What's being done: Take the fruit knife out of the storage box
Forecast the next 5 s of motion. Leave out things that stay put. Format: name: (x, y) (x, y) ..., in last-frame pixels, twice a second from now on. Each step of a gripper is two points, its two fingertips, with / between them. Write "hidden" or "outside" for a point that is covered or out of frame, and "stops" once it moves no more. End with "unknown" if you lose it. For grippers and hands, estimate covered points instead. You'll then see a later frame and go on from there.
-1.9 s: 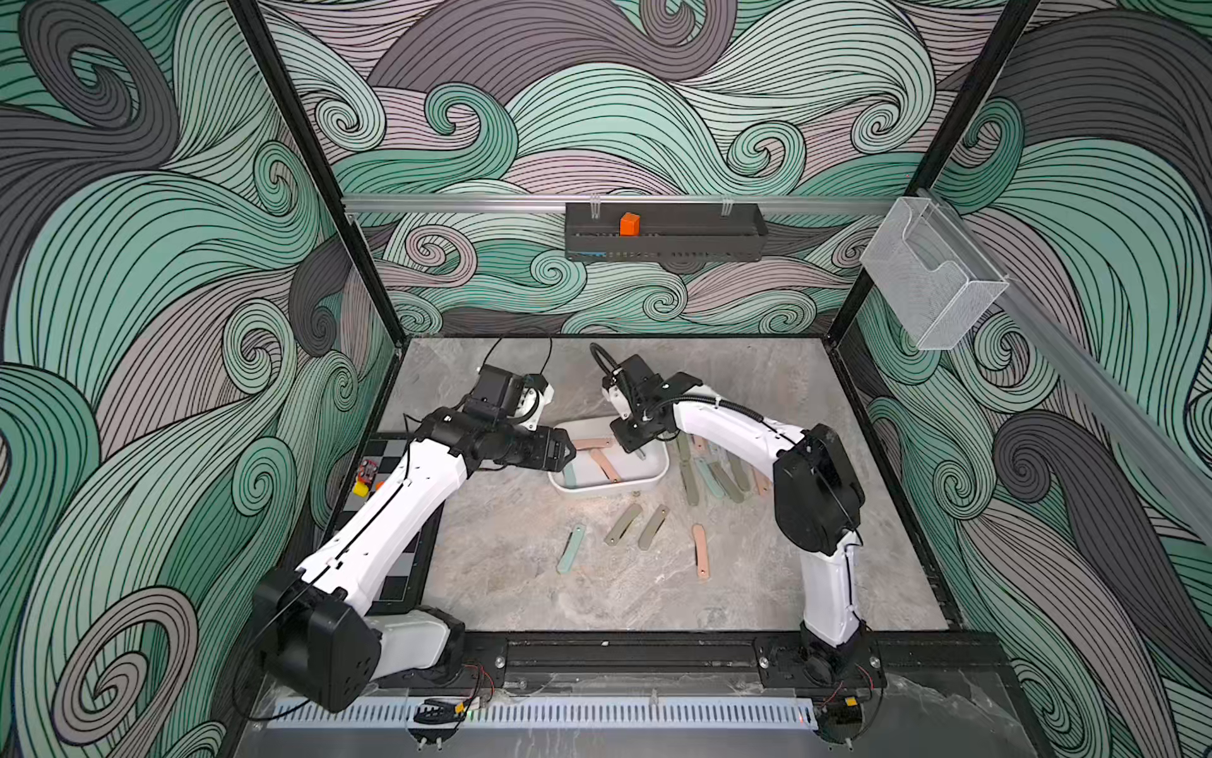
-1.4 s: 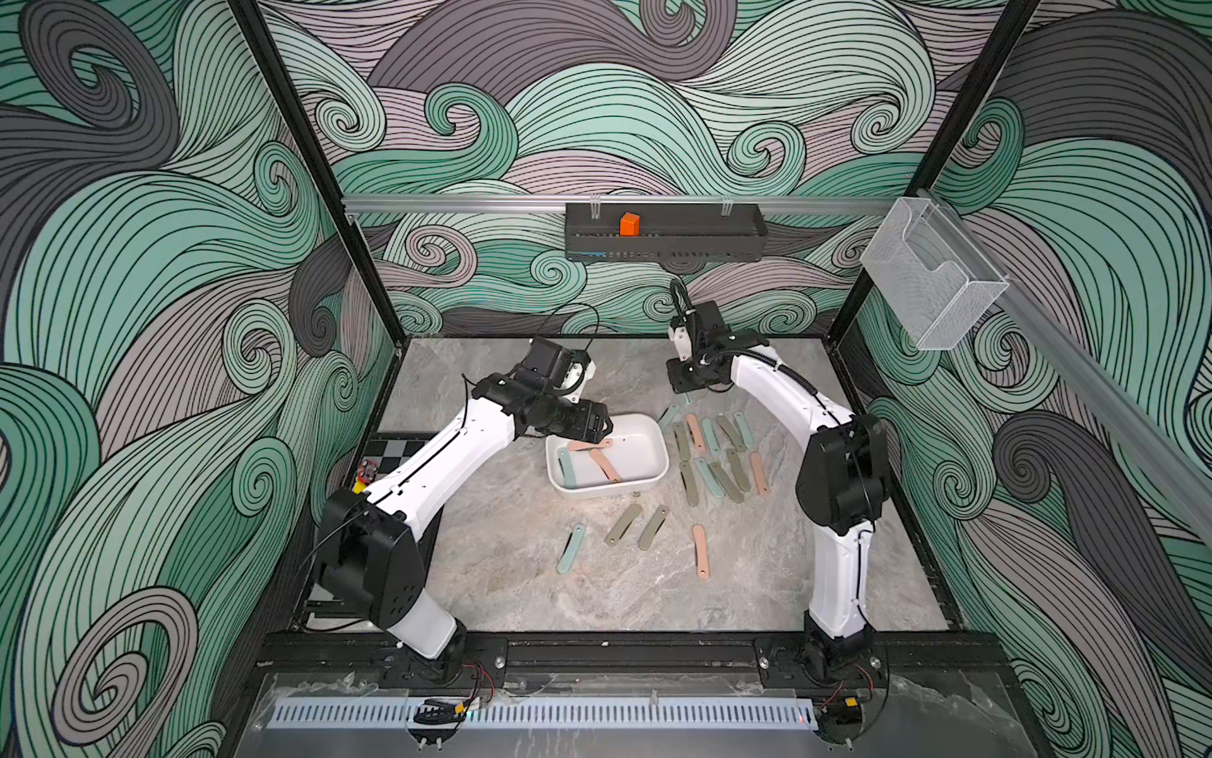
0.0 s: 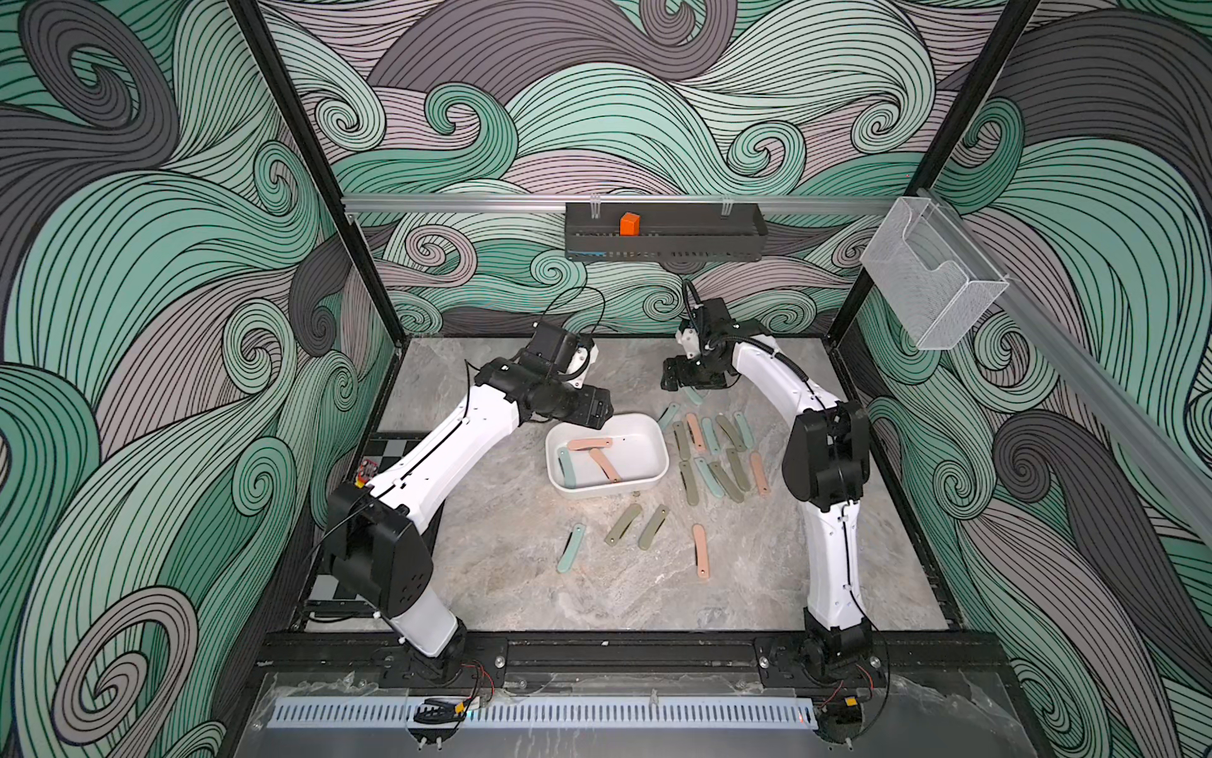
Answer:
pink fruit knife: (604, 464) (604, 464) (604, 464) (604, 464) (605, 463) (607, 456) (613, 436) (622, 407) (630, 377) (634, 364) (634, 364)
robot's left gripper: (575, 405)/(611, 413) (524, 424)/(563, 432) (511, 447)/(551, 456) (508, 450)/(548, 459) (507, 451)/(547, 460) (509, 452)/(549, 460) (521, 439)/(560, 447) (546, 421)/(582, 427) (559, 415)/(593, 419) (556, 414)/(590, 419) (529, 418)/(567, 427)
robot's right gripper: (663, 386)/(697, 385) (610, 443)/(642, 432) (596, 466)/(613, 456) (594, 465)/(603, 459) (597, 459)/(604, 454) (598, 449)/(606, 444) (611, 421)/(619, 417) (648, 374)/(659, 371) (655, 399)/(662, 398) (637, 391)/(666, 385) (588, 442)/(621, 424)

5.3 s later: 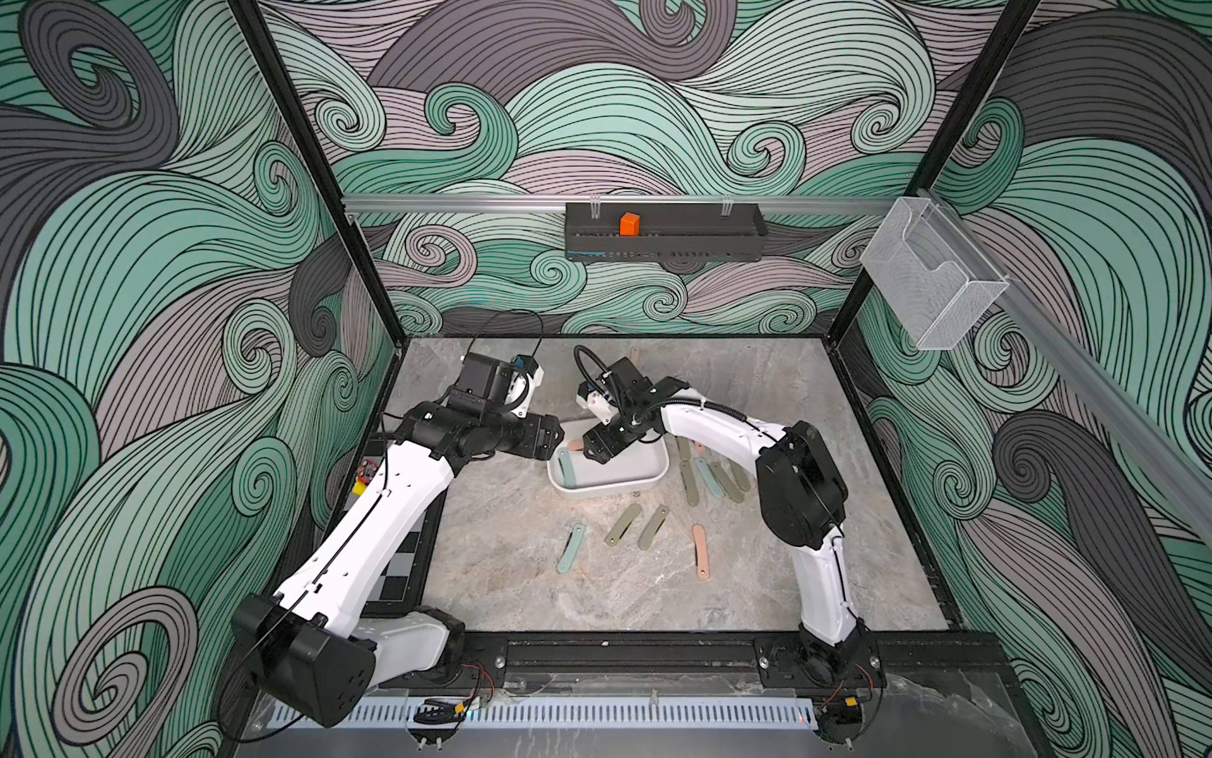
robot's right gripper: (586, 455)/(610, 438) (583, 462)/(600, 445) (593, 472)/(619, 448) (614, 463)/(630, 454) (612, 467)/(621, 461) (611, 456)/(616, 452) (600, 455)/(622, 440) (595, 453)/(617, 437) (592, 450)/(596, 446) (576, 459)/(578, 456) (563, 446)/(567, 443)

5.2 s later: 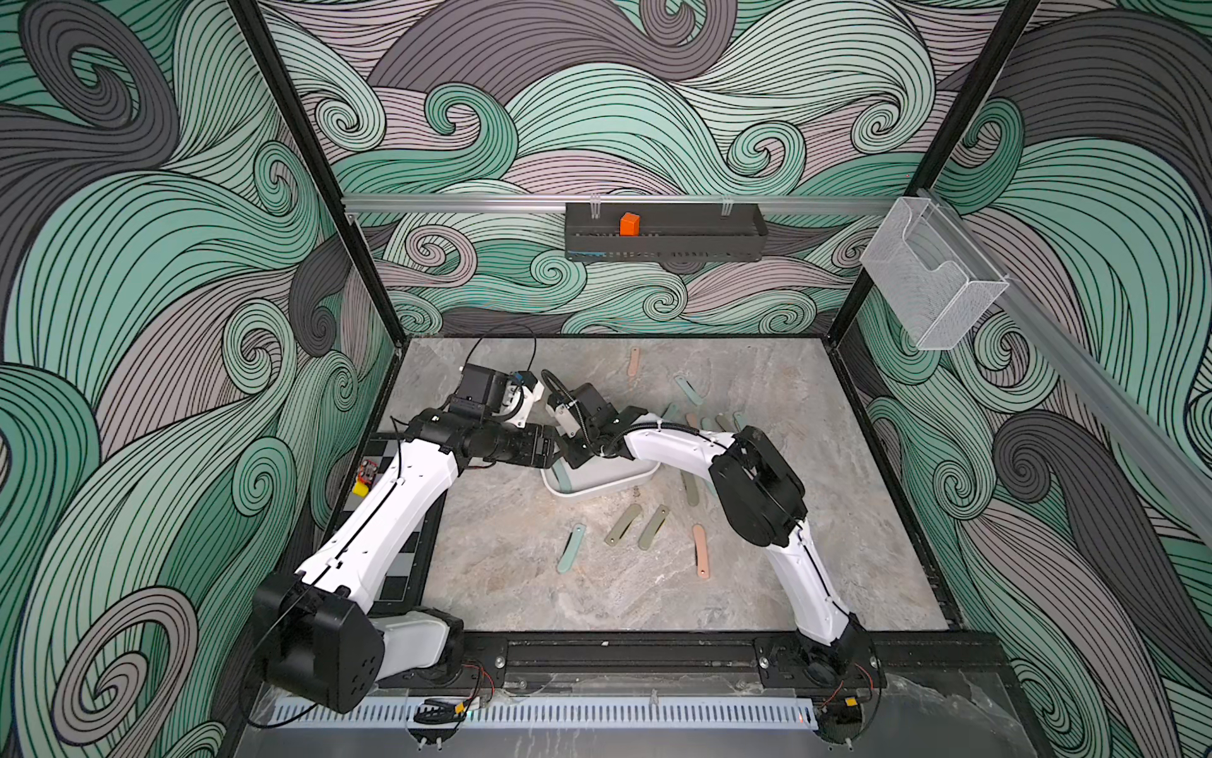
robot's left gripper: (531, 446)/(565, 449) (529, 445)/(564, 449) (530, 445)/(564, 449) (528, 442)/(562, 446) (508, 436)/(543, 437) (504, 439)/(540, 439) (500, 452)/(538, 446) (495, 487)/(539, 473) stops
robot's right gripper: (563, 449)/(568, 446) (559, 447)/(565, 442) (566, 443)/(573, 439) (591, 454)/(597, 450) (580, 452)/(616, 428) (592, 450)/(628, 431) (552, 412)/(581, 403) (573, 449)/(601, 439) (555, 471)/(579, 459) (559, 475)/(581, 463) (567, 468)/(578, 463)

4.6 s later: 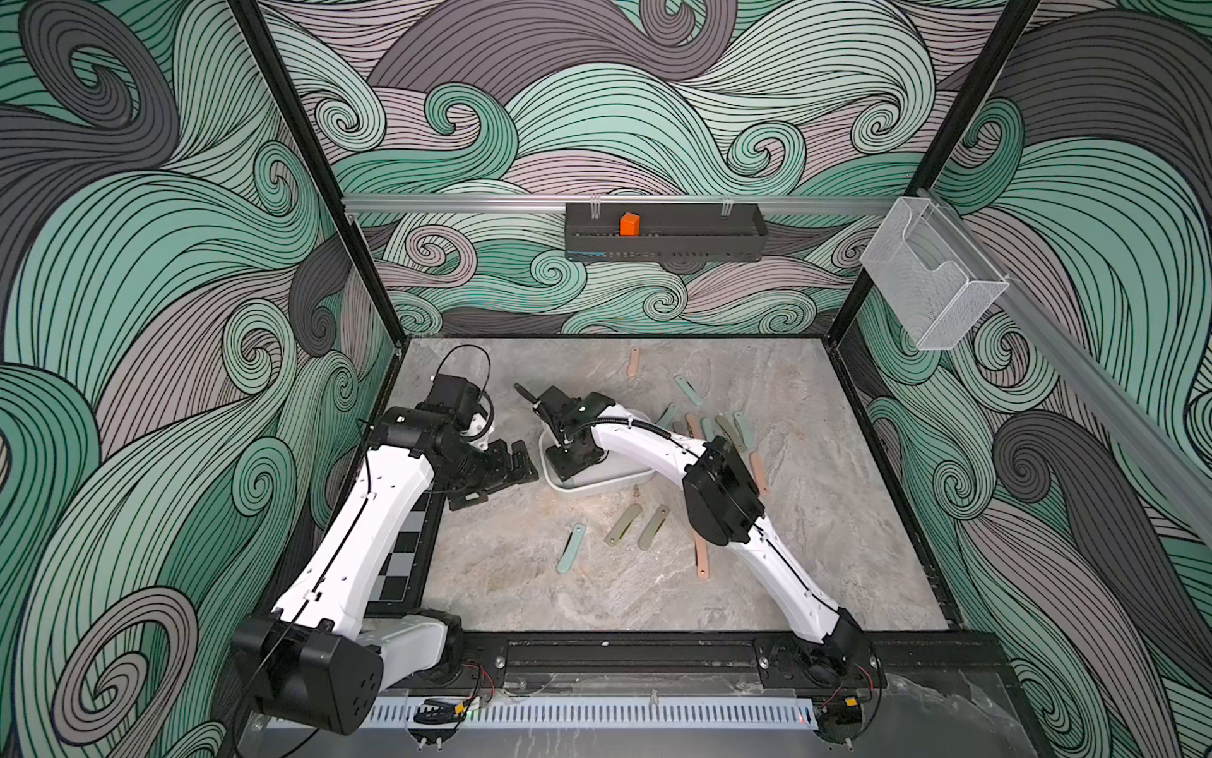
teal fruit knife: (561, 466) hidden hidden hidden hidden (655, 390) (655, 390) (655, 390) hidden hidden hidden
robot's left gripper: (489, 497)/(537, 477) (490, 492)/(538, 472) (496, 470)/(543, 450) (516, 448)/(561, 429) (559, 412)/(600, 392) (585, 422)/(625, 402) (579, 429)/(620, 409) (561, 426)/(603, 407) (550, 431)/(593, 411) stops
robot's right gripper: (560, 473)/(579, 463) (568, 468)/(578, 463) (583, 460)/(592, 456) (598, 446)/(606, 443) (641, 398)/(650, 396) (653, 387)/(660, 386) (653, 396)/(665, 396) (638, 389)/(669, 388) (623, 429)/(632, 427) (622, 418)/(624, 418) (624, 430)/(625, 430)

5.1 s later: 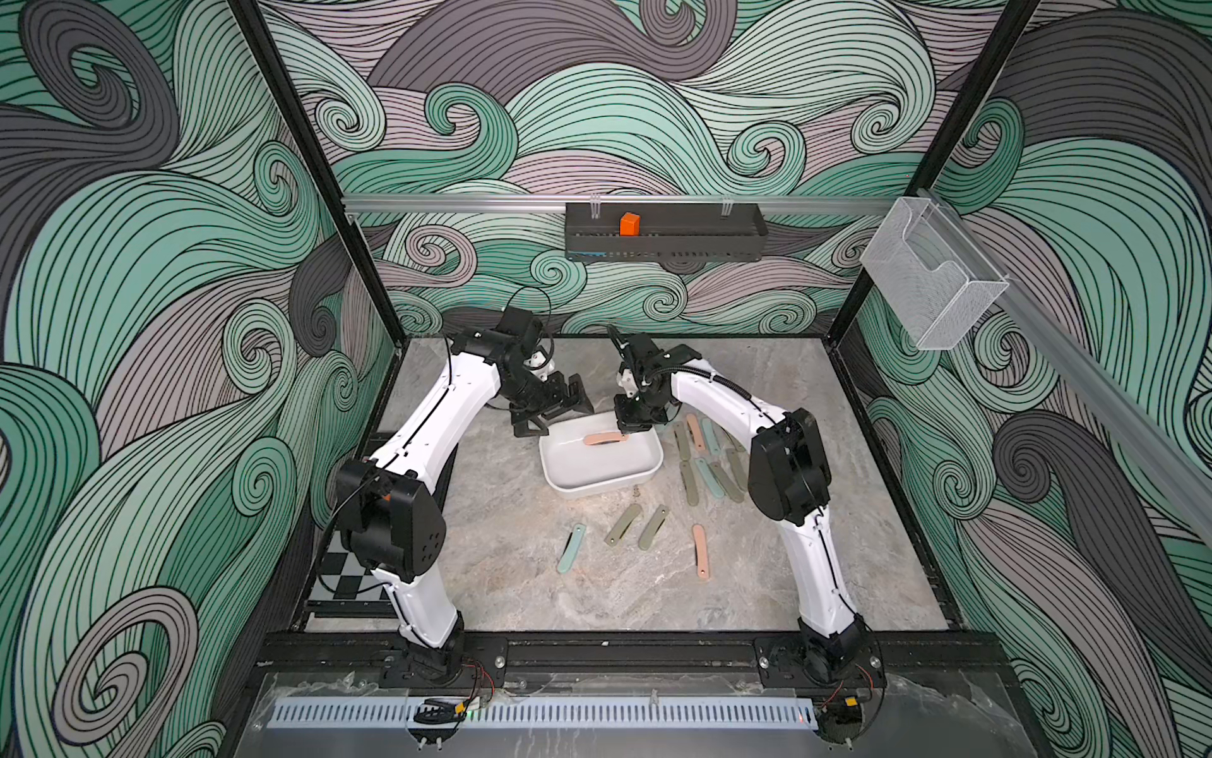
robot's left gripper: (549, 432)/(591, 411) (545, 438)/(588, 417) (542, 445)/(586, 424) (540, 446)/(583, 426) (540, 445)/(583, 424) (541, 445)/(583, 425) (537, 462)/(580, 442) stops
robot's right gripper: (623, 431)/(624, 431) (621, 425)/(622, 425) (620, 431)/(621, 431) (614, 431)/(615, 431) (620, 460)/(621, 460) (612, 428)/(614, 428) (608, 430)/(610, 430) (618, 446)/(620, 446) (604, 435)/(627, 432) (597, 451)/(618, 443) (602, 460)/(611, 456)

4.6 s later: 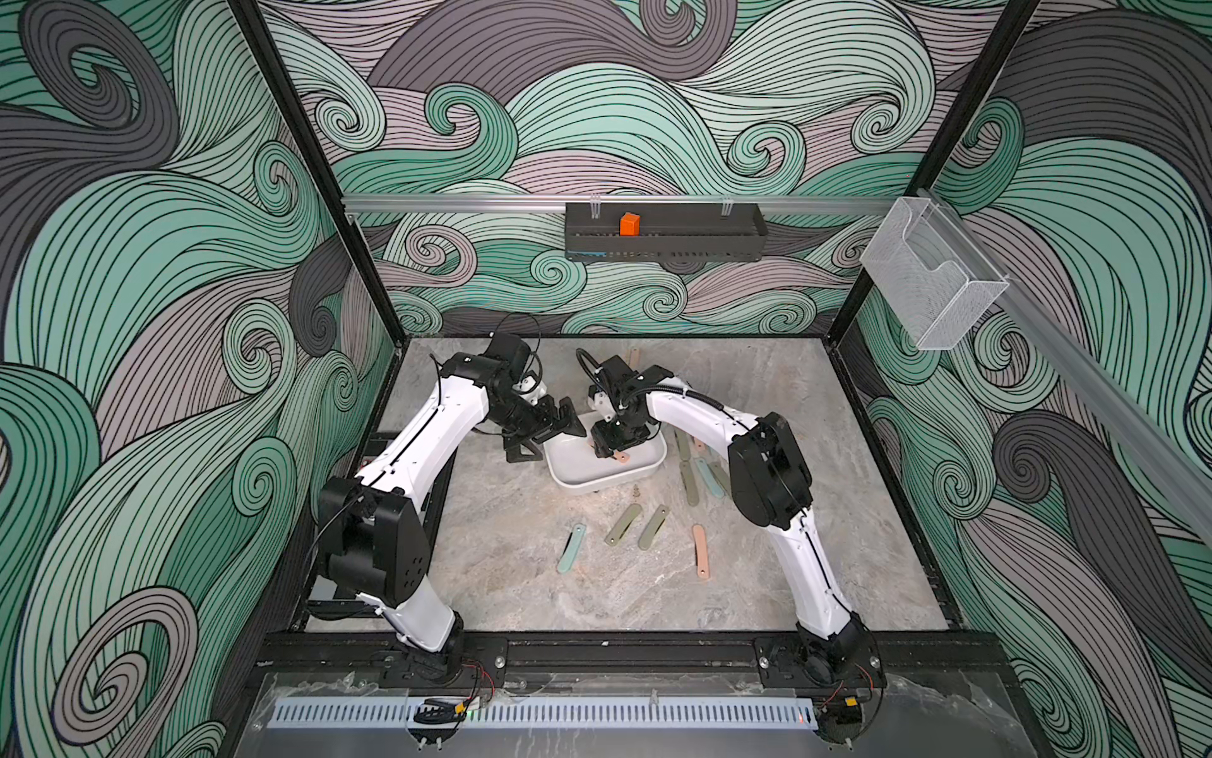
pink fruit knife: (610, 449) (607, 455) (606, 456) (607, 448) hidden hidden (716, 404) stops
robot's left gripper: (543, 457)/(584, 435) (541, 461)/(583, 439) (542, 457)/(583, 436) (545, 450)/(586, 428) (557, 414)/(597, 392) (589, 424)/(630, 406) (582, 439)/(623, 422) (548, 432)/(592, 418) (460, 450)/(512, 442) (427, 460)/(477, 452) (434, 448)/(480, 441)
robot's right gripper: (598, 454)/(619, 446) (604, 460)/(610, 457) (603, 457)/(608, 455) (603, 451)/(607, 450) (635, 414)/(640, 413) (711, 395)/(716, 396) (709, 404)/(713, 405) (690, 393)/(727, 405) (697, 380)/(732, 397) (695, 413)/(730, 431) (707, 436)/(742, 456)

